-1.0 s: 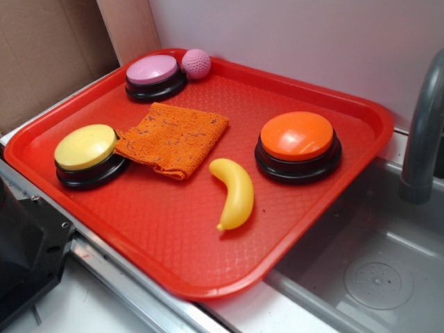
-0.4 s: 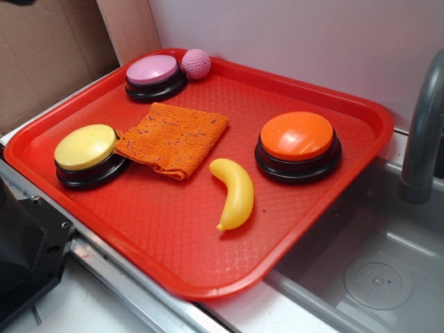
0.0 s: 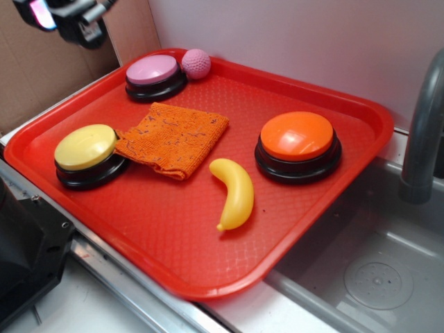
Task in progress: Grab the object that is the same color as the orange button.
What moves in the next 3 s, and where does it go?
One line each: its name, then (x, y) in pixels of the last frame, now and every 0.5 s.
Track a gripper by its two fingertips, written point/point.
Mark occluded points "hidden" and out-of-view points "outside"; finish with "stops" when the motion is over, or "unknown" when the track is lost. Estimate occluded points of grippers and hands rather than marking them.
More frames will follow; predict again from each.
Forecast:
orange cloth: (173, 139) (173, 139) (174, 140) (176, 142) (177, 143) (172, 134) (157, 71)
robot's right gripper: (56, 33)/(93, 45) (107, 87)/(144, 100) (135, 127)/(170, 140) (148, 138)/(172, 145) (154, 138)/(170, 143) (154, 132)/(164, 136) (141, 52)/(152, 54)

